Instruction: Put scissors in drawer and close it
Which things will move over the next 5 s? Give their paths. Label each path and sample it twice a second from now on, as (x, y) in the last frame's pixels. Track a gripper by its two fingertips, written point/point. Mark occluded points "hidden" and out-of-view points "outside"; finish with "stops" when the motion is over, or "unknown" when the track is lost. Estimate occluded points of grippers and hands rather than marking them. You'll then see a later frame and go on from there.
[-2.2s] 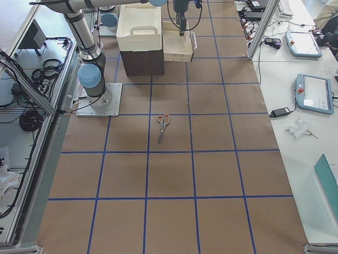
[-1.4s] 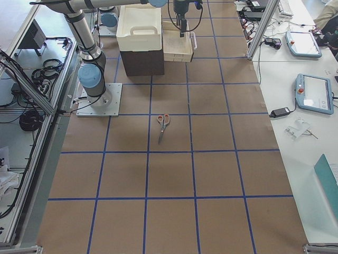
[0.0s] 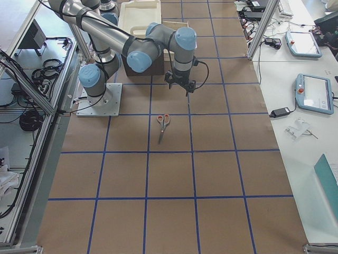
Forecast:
robot's right gripper: (171, 88)/(187, 95) (167, 107)/(183, 109) (163, 123)/(178, 124) (159, 128)/(173, 128) (155, 129)/(169, 129) (154, 129)/(167, 129) (155, 130)/(164, 131) (158, 131)/(163, 131) (160, 131)/(164, 131) stops

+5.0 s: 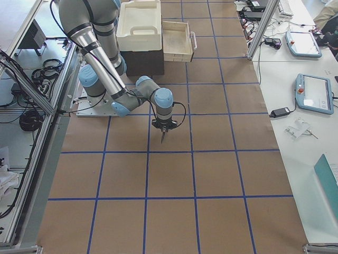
orange-handled scissors: (164, 129) (175, 106) (187, 83) (197, 60) (191, 49) (184, 38) (181, 33) (181, 36) (181, 39) stops
robot's right gripper: (163, 131)/(167, 131) (172, 125)/(176, 125) (190, 100)/(195, 100) (195, 63)/(200, 64) (187, 41)/(191, 41) (181, 35)/(184, 35) (178, 36)/(182, 36) (178, 36)/(182, 36) (175, 35)/(186, 36) (179, 33)/(192, 33) (183, 34)/(198, 37)

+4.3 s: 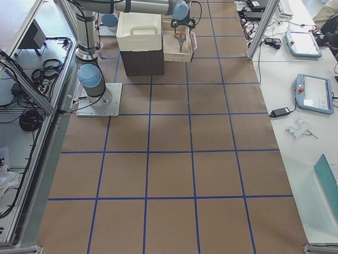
robot's left gripper: outside outside outside outside (198, 8)/(201, 15) (201, 20)/(205, 27) (201, 29)/(205, 36) (199, 33)/(202, 41) (195, 33)/(199, 41) (193, 32)/(196, 40) (191, 31)/(194, 39)
robot's right gripper: (176, 33)/(189, 34) (184, 33)/(198, 35) (179, 32)/(191, 39) (176, 26)/(181, 35) (177, 23)/(180, 32) (181, 22)/(182, 33) stops

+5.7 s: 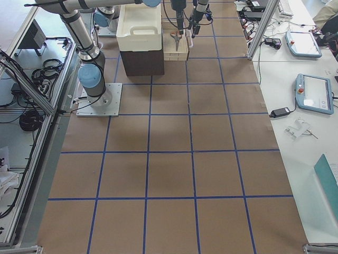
orange-handled scissors: (176, 40) (176, 40) (176, 40) (176, 40) (174, 40) (172, 40) (169, 40) (167, 40) (165, 40) hidden hidden
wooden drawer with white handle: (174, 41) (174, 41) (174, 41) (173, 40) (172, 40) (169, 40) (167, 40) (164, 40) (161, 40) (157, 40) (153, 40)
robot's left gripper: (189, 30)/(192, 38) (190, 31)/(194, 39) (189, 32)/(194, 40) (187, 32)/(191, 39) (185, 31)/(189, 39) (182, 30)/(187, 38) (180, 28)/(184, 37) (178, 28)/(182, 36) (175, 27)/(179, 36) (171, 26)/(174, 35) (168, 25)/(171, 35)

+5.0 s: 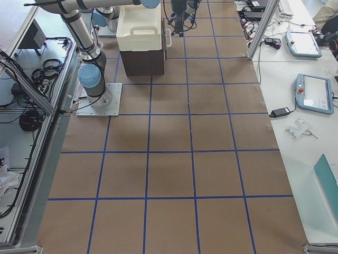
robot's left gripper: (168, 25)/(171, 35) (167, 24)/(170, 34) (167, 24)/(170, 34) (166, 23)/(169, 34) (169, 22)/(172, 32) (182, 18)/(187, 27) (192, 7)/(196, 14) outside/(198, 0) outside outside outside

